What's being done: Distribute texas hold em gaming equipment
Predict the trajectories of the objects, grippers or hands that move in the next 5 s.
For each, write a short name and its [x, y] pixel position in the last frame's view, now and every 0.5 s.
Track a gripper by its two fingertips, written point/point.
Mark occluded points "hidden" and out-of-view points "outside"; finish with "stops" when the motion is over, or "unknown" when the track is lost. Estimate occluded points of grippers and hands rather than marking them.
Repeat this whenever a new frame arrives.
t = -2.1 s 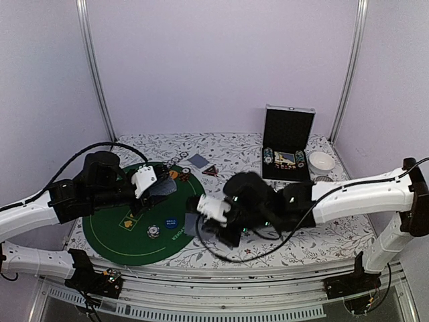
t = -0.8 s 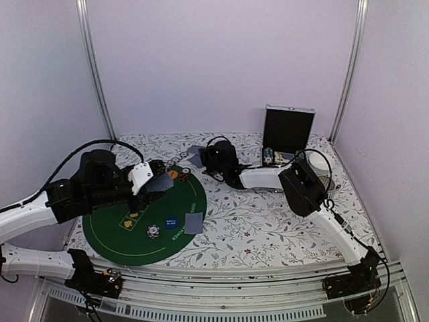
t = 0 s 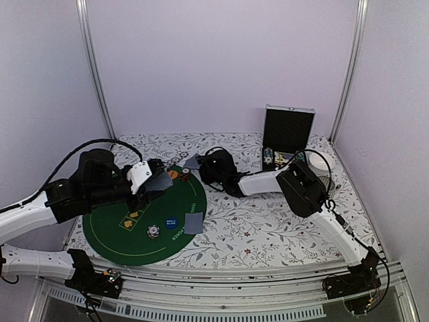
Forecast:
blue-backed playing card: [158, 182] [158, 182] [160, 184] [160, 184] [160, 184] [161, 184] [163, 183] [165, 181] [169, 176] [183, 167] [211, 171]
robot's right gripper: [197, 157]/[199, 167] [196, 125]/[205, 137] [184, 160]/[195, 154] [158, 187]/[169, 176] [161, 183]/[175, 173] [165, 182]/[178, 171] [164, 173]/[170, 167] [169, 169]/[169, 169] [173, 165]/[173, 165] [193, 155]/[193, 155] [219, 172]/[219, 172]

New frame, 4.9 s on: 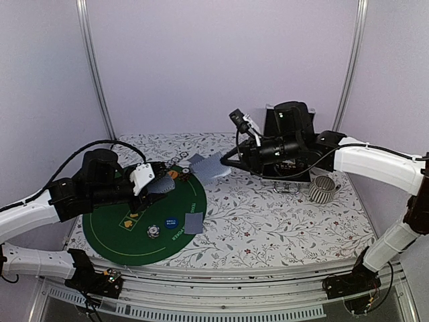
blue-backed playing card: [211, 168] [207, 193] [203, 219] [198, 229] [196, 223] [196, 220] stops
robot's right gripper: [221, 161]/[221, 161] [203, 205]/[203, 205] [201, 218]/[201, 218] [195, 218]/[195, 218] [194, 211]/[194, 211] [189, 209]/[188, 207] [197, 221]/[194, 203] [202, 210]/[203, 187] [188, 174]/[198, 145] [162, 178]/[173, 161] [158, 179]/[171, 166]

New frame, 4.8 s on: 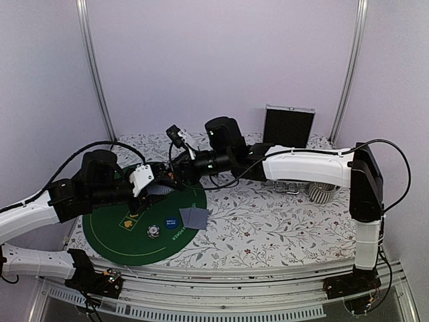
blue-backed card deck: [160, 187] [161, 188] [161, 188] [161, 188] [161, 188] [161, 188] [160, 187] [145, 173] [124, 156] [115, 148] [116, 148]
red face playing card: [160, 187] [161, 187] [162, 187] [164, 186] [166, 185] [169, 179] [173, 170] hidden hidden hidden [122, 229]
red number playing card: hidden hidden hidden hidden hidden [161, 188] [160, 186] [145, 173] [124, 155] [115, 147] [116, 147]
robot's left gripper: [161, 181]/[167, 196] [161, 182]/[167, 196] [161, 182]/[167, 196] [162, 183]/[167, 198] [163, 183]/[168, 197] [162, 182]/[168, 197] [161, 181]/[167, 196] [148, 172]/[157, 184] [114, 151]/[126, 158] stops
robot's right gripper: [156, 179]/[169, 166] [162, 178]/[176, 166] [166, 178]/[169, 174] [169, 178]/[170, 177] [169, 179]/[171, 176] [173, 177]/[174, 176] [177, 169]/[177, 169] [182, 145]/[182, 145] [151, 184]/[151, 184] [127, 211]/[127, 211] [123, 222]/[123, 222]

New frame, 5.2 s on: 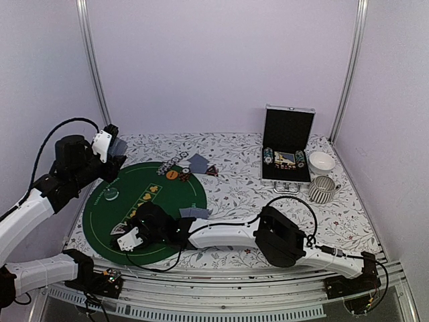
blue-backed card deck: [117, 148] [117, 148] [117, 148] [118, 148] [124, 151] [152, 178] [153, 179] [153, 180] [152, 180] [152, 180] [123, 156]
red number playing card: [117, 147] [117, 147] [117, 147] [118, 147] [124, 151] [152, 177] [153, 178] [155, 176] [158, 166] [161, 156] [181, 137]
black number playing card: hidden hidden hidden hidden hidden hidden hidden hidden hidden [152, 179] [123, 155]
robot's left gripper: [113, 150]/[125, 156] [114, 150]/[125, 156] [114, 150]/[126, 156] [115, 150]/[126, 156] [127, 153]/[136, 161] [158, 177]/[162, 190] [158, 180]/[162, 193] [156, 180]/[161, 192] [156, 180]/[161, 192] [155, 179]/[160, 192] [121, 156]/[132, 163]
robot's right gripper: [124, 226]/[124, 226] [126, 236]/[122, 224] [124, 244]/[117, 224] [122, 238]/[117, 215] [144, 186]/[148, 147] [159, 162]/[172, 149] [154, 175]/[170, 166] [161, 174]/[168, 169] [162, 175]/[162, 175] [171, 154]/[171, 154] [193, 135]/[193, 135]

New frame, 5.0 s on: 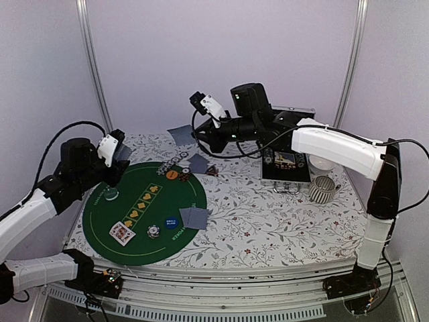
blue-backed card deck: [121, 154] [109, 144] [110, 144] [111, 145] [112, 145] [112, 145] [113, 145] [114, 146] [138, 164] [152, 181] [152, 182]
red number playing card: [182, 135] hidden [129, 207] [130, 215] [132, 218] [134, 221] stops
black number playing card: [121, 153] [109, 143] [110, 143] [111, 144] [112, 144] [112, 144] [113, 145] [114, 145] [138, 163] [152, 180] [152, 182]
robot's left gripper: [119, 154]/[129, 161] [106, 146]/[117, 151] [107, 147]/[119, 152] [108, 147]/[120, 152] [109, 147]/[120, 152] [109, 147]/[120, 153] [110, 147]/[121, 153] [111, 147]/[122, 153] [142, 164]/[149, 173] [157, 184]/[162, 194] [157, 184]/[162, 194]
robot's right gripper: [191, 135]/[191, 135] [143, 192]/[143, 192] [134, 205]/[134, 205] [133, 212]/[133, 212] [135, 215]/[133, 211] [137, 222]/[129, 207] [135, 219]/[126, 201] [134, 211]/[130, 179] [175, 126]/[189, 108] [157, 170]/[169, 163] [147, 180]/[161, 171]

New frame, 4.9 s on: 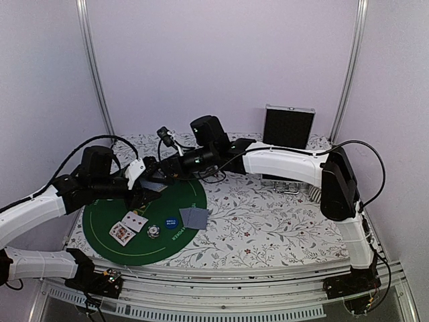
blue-backed card deck: [152, 182] [152, 182] [151, 182] [147, 177] [136, 167] [124, 157] stops
black number playing card: [152, 182] [152, 181] [153, 178] [157, 171] [164, 151] hidden hidden [142, 201] [144, 206] [146, 209] [146, 210]
robot's left gripper: [157, 184]/[162, 194] [156, 185]/[161, 195] [153, 184]/[158, 193] [150, 182]/[156, 191] [140, 172]/[147, 180] [123, 161]/[132, 166] stops
robot's right gripper: [147, 178]/[160, 170] [154, 177]/[168, 168] [160, 175]/[163, 173] [163, 171]/[163, 171] [168, 150]/[168, 150] [160, 157]/[160, 157] [144, 195]/[144, 195] [145, 204]/[145, 200] [146, 211]/[142, 196] [142, 205]/[138, 183] [149, 173]/[155, 144]

